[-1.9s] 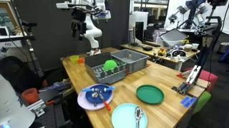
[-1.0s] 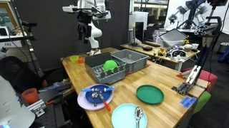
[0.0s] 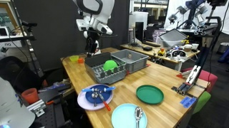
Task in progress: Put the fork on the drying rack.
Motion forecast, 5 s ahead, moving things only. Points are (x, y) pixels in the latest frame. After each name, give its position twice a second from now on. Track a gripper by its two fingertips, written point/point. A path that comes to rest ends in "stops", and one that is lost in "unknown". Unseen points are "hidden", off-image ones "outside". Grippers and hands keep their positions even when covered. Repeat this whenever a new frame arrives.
gripper: (89, 57)/(86, 50) (97, 62)/(96, 55) (109, 73)/(110, 66) (110, 75)/(111, 68) (109, 79)/(109, 72) (109, 88)/(109, 80) (113, 90)/(113, 83) (114, 93)/(114, 86) (114, 93)/(114, 86) (113, 92)/(113, 89) (113, 92)/(113, 90)

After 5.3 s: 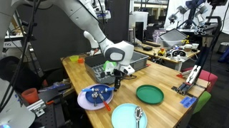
blue-handled fork: (108, 90) (110, 80) (108, 68) (104, 55) (101, 52) (101, 51) (99, 48) (97, 46) (95, 46) (91, 46) (88, 46)
gripper: (115, 91)/(115, 89) (120, 84)/(120, 82) (118, 69)/(117, 66) (109, 50)/(108, 49) (106, 48)/(105, 47) (106, 48)/(105, 47) (102, 42)/(100, 42) (99, 41)/(97, 41) (99, 41)/(97, 41) (89, 40)/(87, 41) (89, 41)/(86, 41)

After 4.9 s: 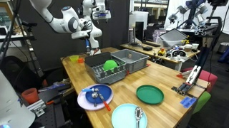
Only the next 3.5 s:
blue-handled fork: (88, 46) (90, 47) (89, 50) (88, 52) (87, 54) (89, 57) (91, 61) (91, 61)
gripper: (89, 41)/(87, 41) (90, 43)/(88, 43) (90, 46)/(87, 46) (88, 48)/(86, 49) (87, 50)/(85, 50) (89, 50)/(84, 50) (92, 47)/(84, 48) unknown

